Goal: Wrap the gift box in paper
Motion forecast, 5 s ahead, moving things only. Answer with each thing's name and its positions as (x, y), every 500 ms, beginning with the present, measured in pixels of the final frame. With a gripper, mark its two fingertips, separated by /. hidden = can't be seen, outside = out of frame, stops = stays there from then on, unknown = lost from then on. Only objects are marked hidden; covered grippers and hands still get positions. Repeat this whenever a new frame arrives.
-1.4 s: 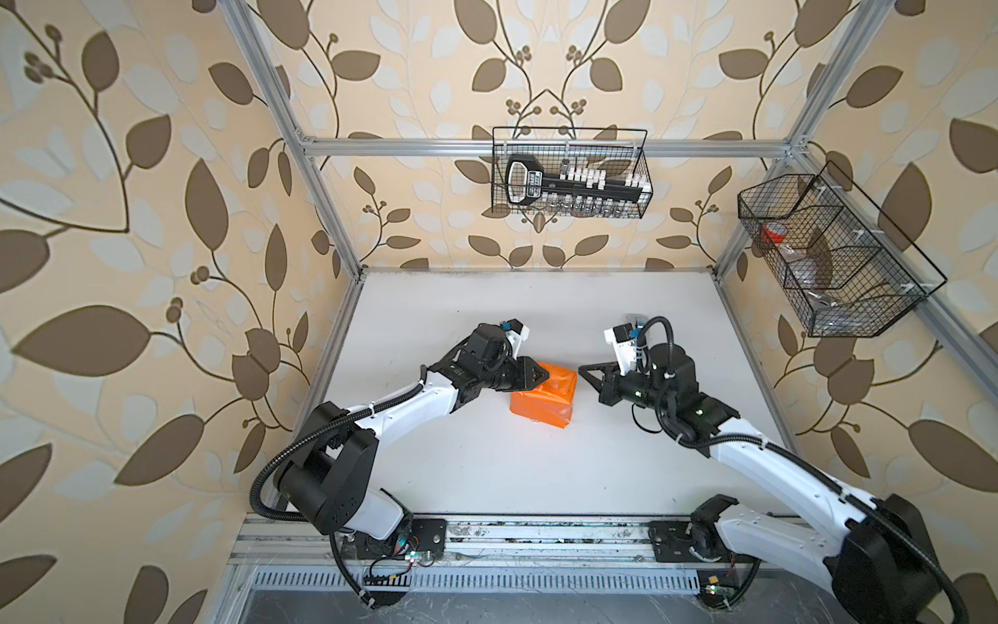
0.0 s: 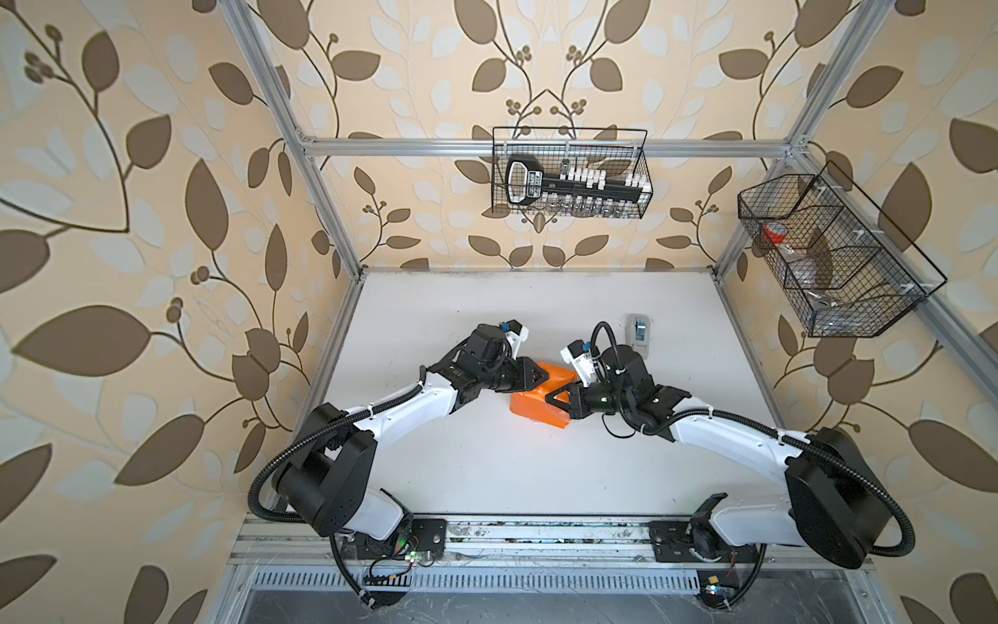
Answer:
orange wrapped gift box: (544, 393) (544, 393) (544, 393) (544, 392) (544, 391) (542, 389) (542, 379) (545, 355) stops
left gripper: (549, 378)/(547, 373) (549, 378)/(547, 373) (549, 378)/(547, 373) (549, 378)/(547, 373) (540, 372)/(539, 368) (519, 360)/(520, 355) (501, 349)/(503, 344) (488, 340)/(491, 323) (462, 342)/(466, 305) (449, 381)/(446, 356) (444, 388)/(441, 364)
right gripper: (546, 399)/(546, 396) (544, 400)/(545, 396) (543, 402)/(545, 397) (548, 406)/(550, 401) (552, 406)/(554, 401) (550, 400)/(552, 395) (545, 381)/(549, 376) (586, 337)/(591, 324) (676, 350)/(688, 321) (662, 388)/(675, 362) (652, 392)/(661, 364)

